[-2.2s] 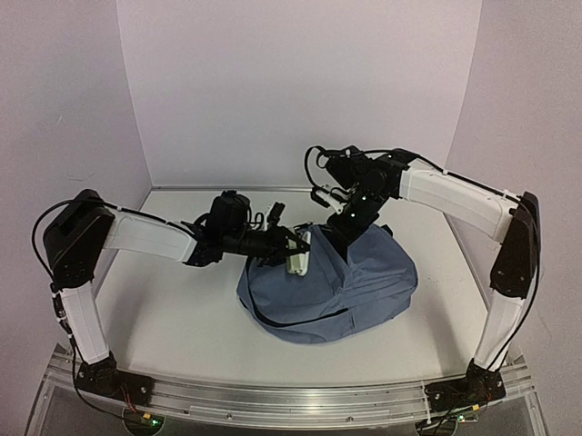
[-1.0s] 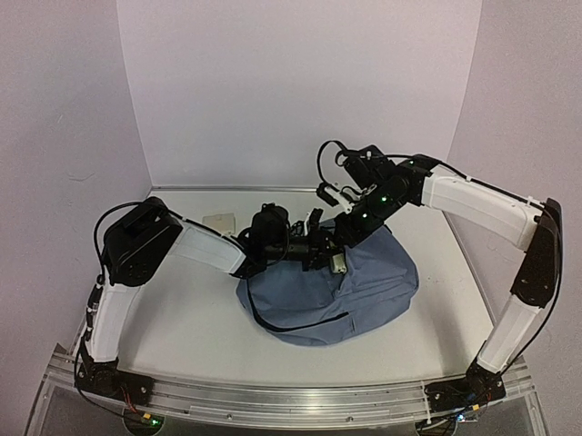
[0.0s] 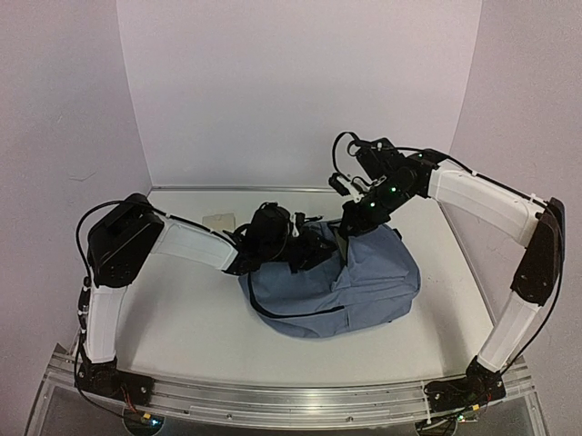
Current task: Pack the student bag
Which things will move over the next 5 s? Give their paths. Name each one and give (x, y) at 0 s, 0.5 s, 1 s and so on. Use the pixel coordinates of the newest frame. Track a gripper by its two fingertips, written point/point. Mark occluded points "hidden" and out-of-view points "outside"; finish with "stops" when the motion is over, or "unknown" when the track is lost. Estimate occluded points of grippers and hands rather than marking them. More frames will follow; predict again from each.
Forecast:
beige wallet: (218, 224) (218, 224) (218, 224) (218, 224) (218, 224) (218, 224) (219, 224) (220, 223) (223, 227) (212, 201) hidden
robot's left gripper: (330, 255)/(335, 249) (342, 249)/(344, 246) (330, 257)/(334, 253) (360, 252)/(363, 249) (318, 262)/(335, 250) (193, 225)/(214, 206) (184, 234)/(198, 221) (203, 227)/(208, 221) (207, 226)/(207, 226) (198, 185)/(198, 184) (221, 188)/(221, 187)
robot's right gripper: (340, 233)/(341, 233) (343, 234)/(343, 233) (342, 235)/(342, 235) (341, 236)/(341, 236) (343, 240)/(343, 240) (340, 248)/(341, 248) (340, 248)/(340, 248) (340, 248)/(341, 248) (332, 245)/(350, 239) (320, 204)/(342, 189) (268, 231)/(288, 203)

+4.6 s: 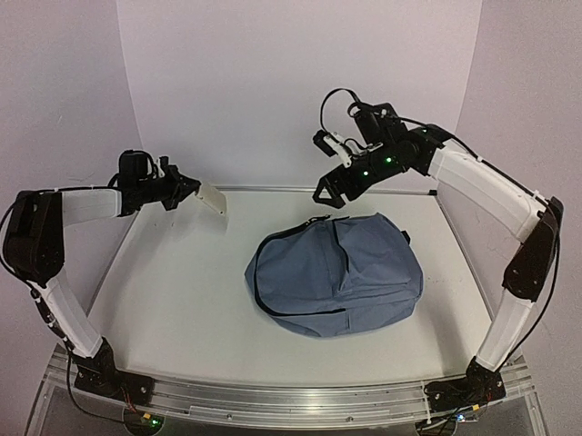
beige wallet: (211, 199) hidden hidden hidden (294, 178) (279, 202) (277, 196) (276, 197) (270, 216) (272, 224) (274, 230)
robot's left gripper: (200, 184)/(200, 184) (224, 189)/(224, 189) (243, 187)/(243, 187) (245, 199)/(247, 173) (216, 188)/(228, 167) (247, 208)/(252, 197) (265, 208)/(266, 203) (268, 205)/(267, 204) (261, 224)/(262, 222) (263, 233)/(264, 230) (265, 238)/(266, 235)
robot's right gripper: (314, 200)/(337, 182) (264, 235)/(282, 207) (251, 225)/(264, 202) (266, 219)/(267, 217) (304, 181)/(305, 181) (290, 206)/(291, 206) (287, 201)/(287, 202) (286, 195)/(290, 205) (330, 226)/(347, 223) (335, 247)/(348, 235) (345, 246)/(350, 240)

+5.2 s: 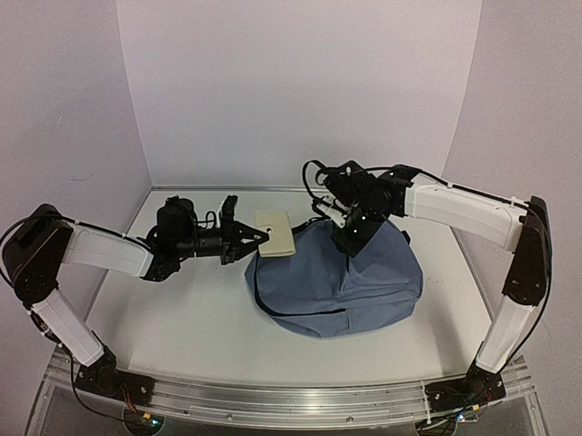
blue backpack: (335, 277) (335, 277) (335, 277) (336, 279) (328, 281) (317, 283) (313, 284) stops
beige wallet: (275, 233) (286, 238) (316, 247) (341, 251) (346, 250) hidden hidden hidden hidden hidden hidden
robot's left gripper: (267, 240)/(268, 237) (271, 241)/(272, 239) (313, 252)/(314, 250) (333, 256)/(333, 254) (331, 259)/(332, 256) (337, 255)/(338, 252) (313, 263)/(323, 253) (312, 268)/(327, 264) (321, 273)/(336, 274) (313, 275)/(314, 275) (304, 264)/(305, 264)
robot's right gripper: (339, 250)/(350, 238) (345, 247)/(346, 247) (345, 241)/(345, 241) (345, 245)/(345, 245) (322, 246)/(323, 245) (312, 246)/(312, 245) (325, 251)/(326, 250) (327, 247)/(327, 247) (330, 247)/(330, 247) (330, 251)/(330, 251) (321, 252)/(321, 252)

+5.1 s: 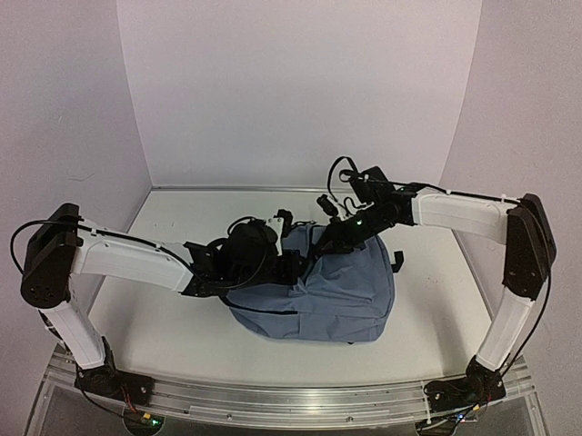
blue backpack: (310, 285) (308, 286) (308, 286) (307, 289) (306, 290) (287, 292) stops
robot's left gripper: (305, 263)/(305, 263) (296, 262)/(301, 263) (259, 284)/(284, 284) (231, 324)/(250, 320) (228, 269)/(237, 262) (261, 207)/(274, 200) (269, 207)/(279, 207) (301, 277)/(309, 280) (296, 259)/(305, 259) (278, 248)/(294, 250) (321, 263)/(333, 268)
robot's right gripper: (315, 252)/(316, 252) (299, 233)/(315, 236) (332, 218)/(354, 214) (346, 248)/(364, 245) (350, 277)/(365, 278) (316, 310)/(327, 303) (334, 250)/(345, 244) (323, 253)/(335, 248) (323, 254)/(335, 249) (330, 258)/(341, 255) (352, 260)/(361, 262)

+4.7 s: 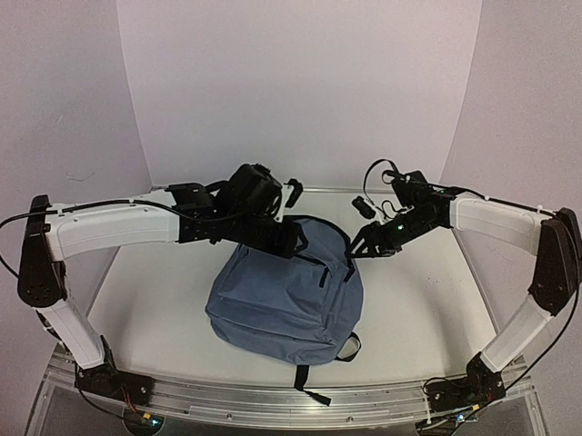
robot's left gripper: (293, 244)/(306, 247) (321, 275)/(332, 281) (317, 278)/(329, 284) (320, 286)/(328, 290) (321, 286)/(322, 286) (319, 272)/(319, 272) (317, 271)/(318, 271) (315, 271)/(316, 271) (303, 264)/(303, 264) (271, 253)/(271, 253) (236, 255)/(236, 255)
robot's right gripper: (346, 255)/(356, 255) (352, 263)/(361, 266) (352, 263)/(361, 266) (353, 265)/(362, 267) (353, 265)/(362, 268) (348, 267)/(356, 271) (327, 277)/(336, 282) (326, 277)/(328, 278) (329, 272)/(329, 272) (334, 272)/(334, 272) (342, 269)/(342, 269)

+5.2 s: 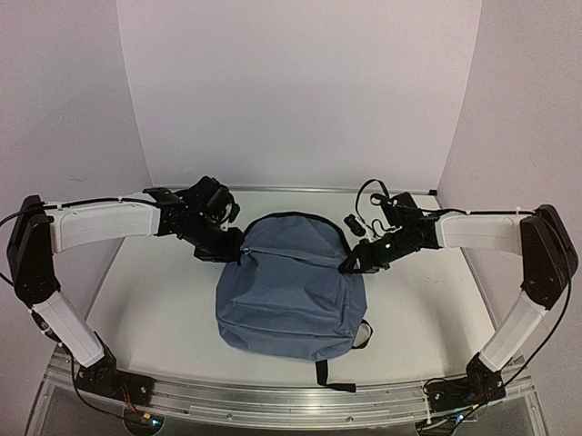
blue backpack: (291, 288) (291, 288) (291, 288) (294, 290) (305, 292) (338, 276) (351, 270) (341, 276) (321, 288) (326, 290) (311, 282)
robot's left gripper: (238, 258)/(238, 258) (247, 252)/(247, 252) (251, 253)/(251, 253) (245, 260)/(245, 260) (250, 256)/(255, 255) (229, 282)/(257, 278) (288, 302)/(310, 296) (264, 258)/(279, 247) (244, 246)/(270, 233) (249, 310)/(273, 300) (235, 243)/(253, 231)
robot's right gripper: (342, 269)/(343, 269) (323, 228)/(335, 225) (285, 259)/(296, 253) (298, 251)/(298, 251) (313, 250)/(313, 250) (358, 235)/(359, 235) (363, 245)/(364, 245) (323, 257)/(334, 255) (355, 223)/(374, 221) (357, 269)/(372, 269) (347, 265)/(362, 265)

